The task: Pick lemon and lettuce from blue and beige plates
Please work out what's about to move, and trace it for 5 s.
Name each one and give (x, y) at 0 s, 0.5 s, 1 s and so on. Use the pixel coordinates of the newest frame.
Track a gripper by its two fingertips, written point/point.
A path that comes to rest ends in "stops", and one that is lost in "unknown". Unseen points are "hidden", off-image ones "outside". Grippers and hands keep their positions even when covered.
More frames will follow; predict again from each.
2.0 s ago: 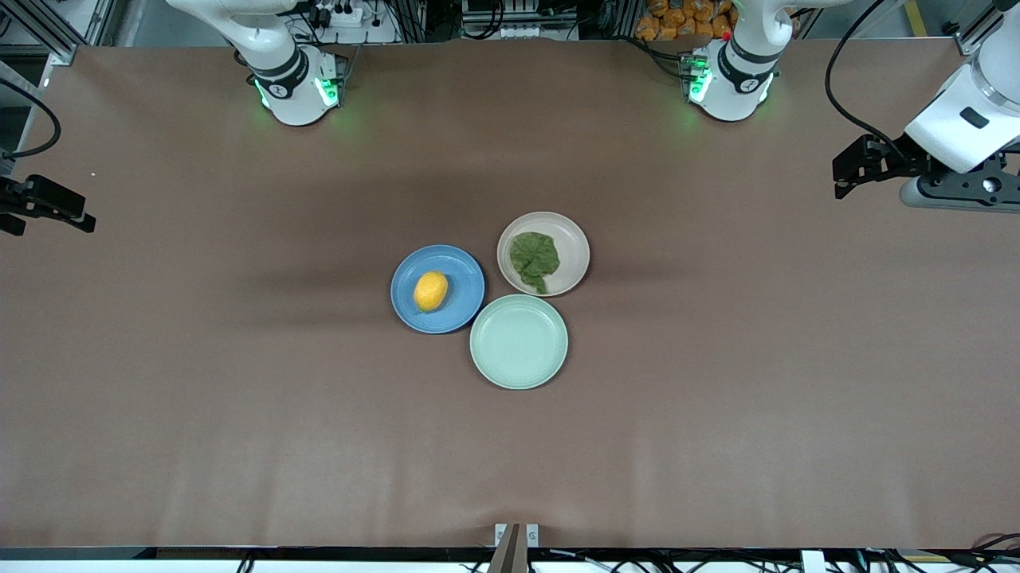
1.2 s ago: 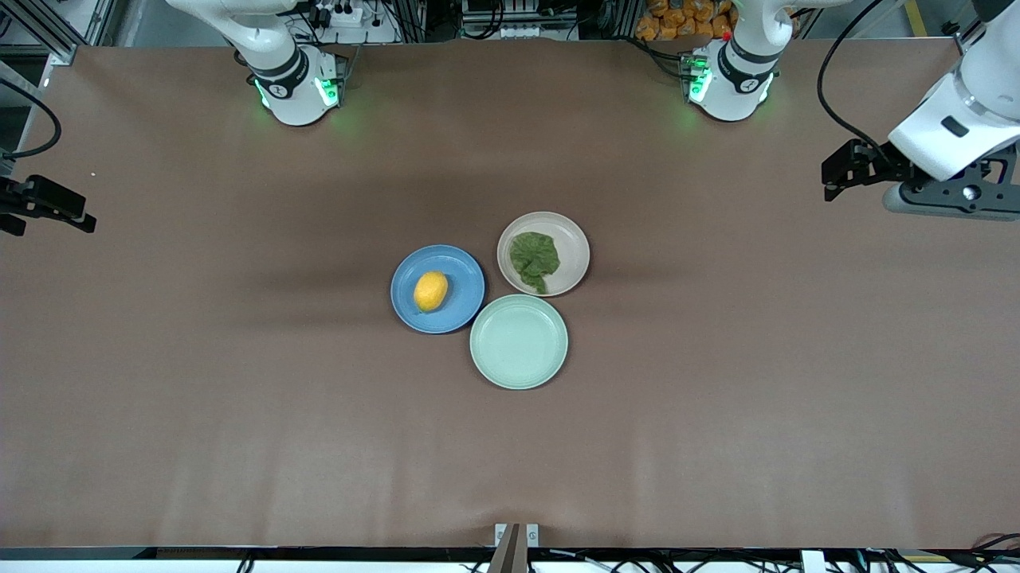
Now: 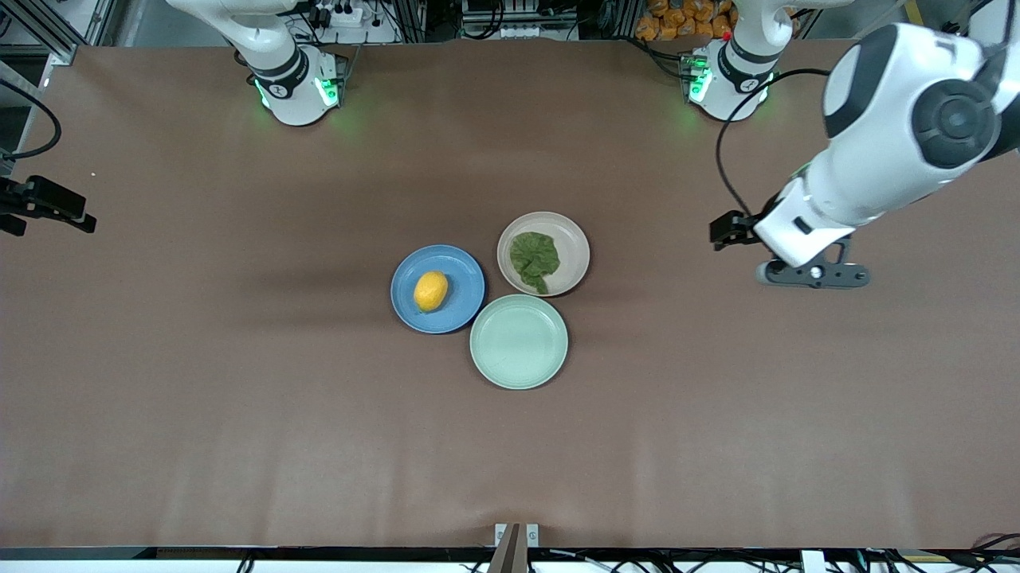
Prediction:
robot's left gripper: (720, 246)/(777, 249) (676, 261)/(729, 262) (612, 261)/(663, 259) (562, 263)/(610, 258) (543, 266)/(588, 262) (532, 271)/(575, 268) (528, 269)/(569, 267) (514, 265)/(556, 265) stops
robot's right gripper: (27, 230)/(92, 227) (24, 229)/(88, 227) (23, 229)/(88, 227) (22, 229)/(87, 227) (22, 229)/(87, 227) (24, 229)/(88, 227) (66, 243)/(125, 241) (169, 274)/(223, 277) (267, 300)/(318, 304) (325, 301)/(371, 309) (357, 290)/(401, 301)

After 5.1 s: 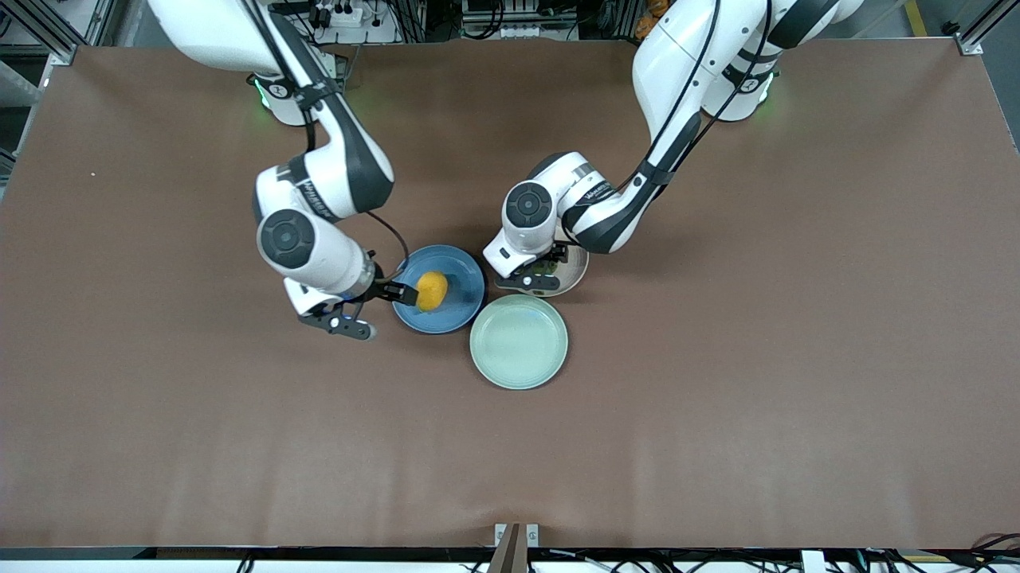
yellow lemon: (430, 291) (430, 291) (430, 291) (430, 291) (430, 291) (430, 292) (426, 299) (396, 315) (346, 324) (296, 322) (275, 317)
green lettuce leaf: (534, 259) (534, 259) (534, 259) (550, 272) (576, 290) (637, 322) (701, 337) hidden hidden (698, 345) (698, 345)
robot's left gripper: (511, 259)/(550, 261) (515, 259)/(546, 260) (529, 260)/(531, 260) (530, 258)/(532, 258) (553, 279)/(554, 279) (617, 318)/(619, 318) (679, 330)/(681, 330) (720, 337)/(722, 337) (721, 343)/(726, 343) (721, 345)/(759, 345) (712, 342)/(757, 340)
robot's right gripper: (364, 288)/(407, 300) (394, 279)/(433, 292) (409, 278)/(447, 290) (414, 281)/(451, 293) (416, 283)/(452, 296) (425, 289)/(448, 297) (425, 288)/(447, 298) (393, 307)/(417, 315) (343, 320)/(369, 324) (289, 318)/(317, 321) (260, 311)/(288, 313)

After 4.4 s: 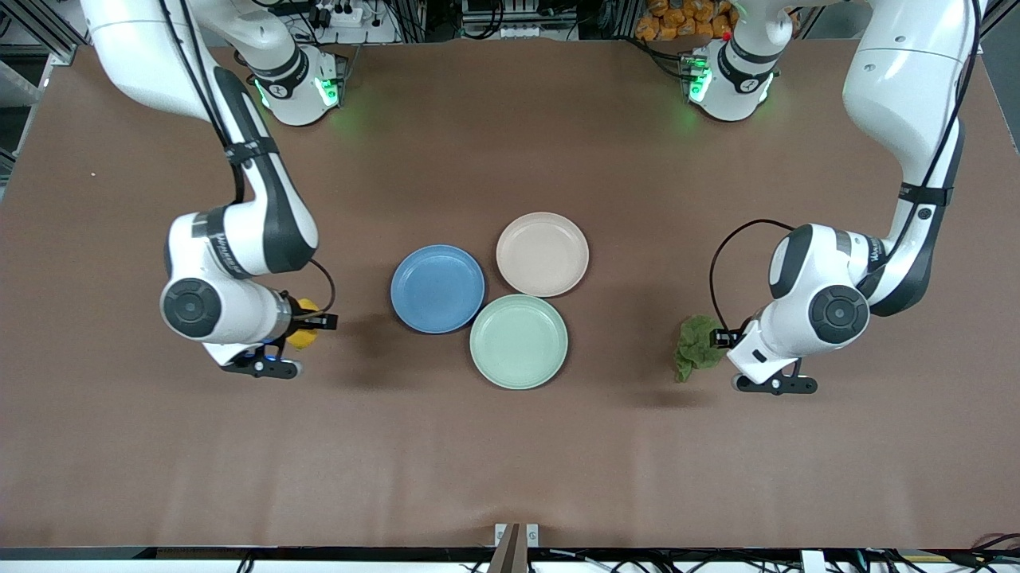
yellow lemon: (300, 323) (279, 318) (257, 313) (238, 309) (249, 313) (257, 319) stops
robot's left gripper: (721, 345)/(753, 345) (712, 343)/(758, 341) (723, 340)/(771, 338) (725, 340)/(772, 334) (718, 324)/(764, 317) (719, 313)/(764, 305) (738, 274)/(782, 261) (742, 251)/(788, 238) (768, 271)/(818, 258) (789, 243)/(849, 236) (802, 222)/(868, 223)
robot's right gripper: (295, 318)/(322, 321) (266, 314)/(294, 316) (236, 303)/(264, 304) (235, 304)/(261, 303) (245, 310)/(270, 309) (253, 321)/(278, 320) (243, 324)/(279, 323) (235, 322)/(275, 323) (213, 322)/(255, 325) (172, 316)/(217, 316) (124, 294)/(174, 290)

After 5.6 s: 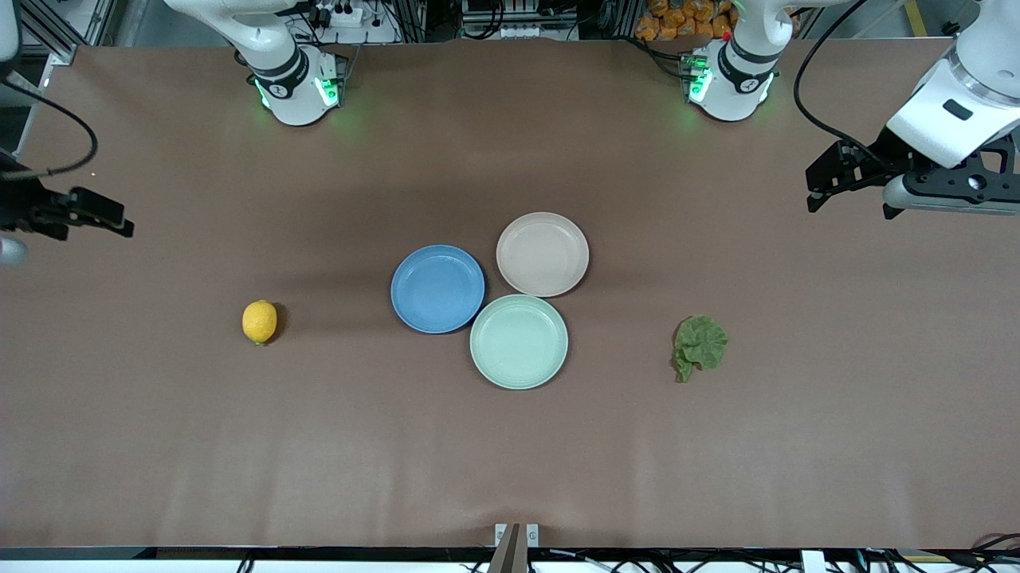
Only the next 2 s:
robot's right gripper: (68, 233)/(129, 230) (43, 215)/(108, 212) (43, 225)/(108, 223) (35, 234)/(100, 233) (36, 236)/(102, 235)

